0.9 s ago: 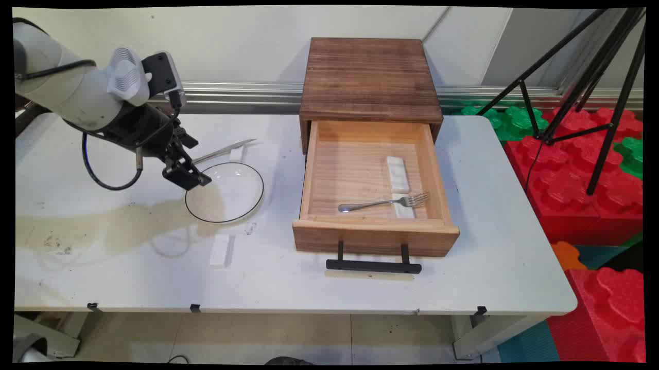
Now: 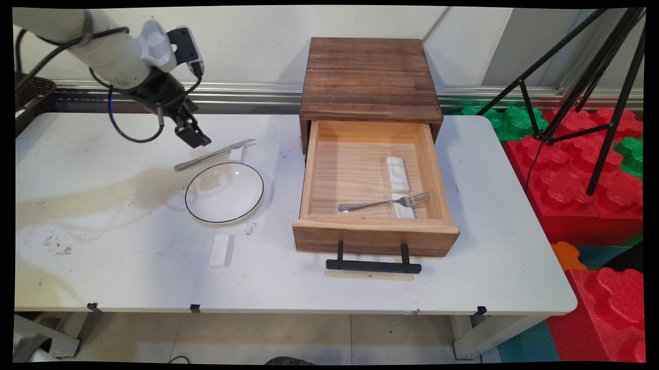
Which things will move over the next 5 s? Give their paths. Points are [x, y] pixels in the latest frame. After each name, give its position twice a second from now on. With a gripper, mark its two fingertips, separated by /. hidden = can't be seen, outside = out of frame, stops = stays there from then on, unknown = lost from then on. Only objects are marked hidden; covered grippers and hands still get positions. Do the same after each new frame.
silver table knife: [214, 154] [214, 154] [214, 154] [214, 154] [214, 154] [214, 154] [213, 154] [209, 152] [206, 134] [223, 109] [259, 97]
black robot gripper: [207, 143]/[197, 144] [212, 133]/[203, 135] [216, 145]/[209, 143] [218, 151]/[211, 148] [219, 156]/[213, 153] [220, 159]/[215, 155] [219, 156]/[215, 153] [216, 154]/[212, 151] [213, 136]/[209, 133] [230, 111]/[225, 108] [265, 99]/[261, 96]

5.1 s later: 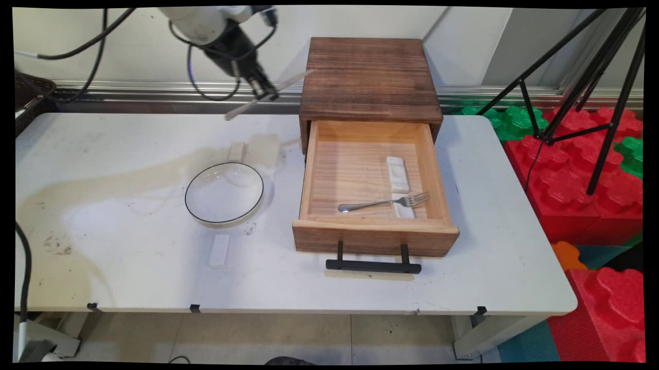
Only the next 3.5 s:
silver table knife: [269, 94] [329, 99] [375, 114] [391, 133] [387, 153] [381, 160] [374, 166] [372, 171]
black robot gripper: [275, 97]/[271, 94] [333, 103]/[329, 99] [378, 118]/[374, 114] [394, 138]/[391, 133] [391, 158]/[388, 153] [386, 164]/[383, 159] [381, 170]/[378, 165] [378, 176]/[375, 167]

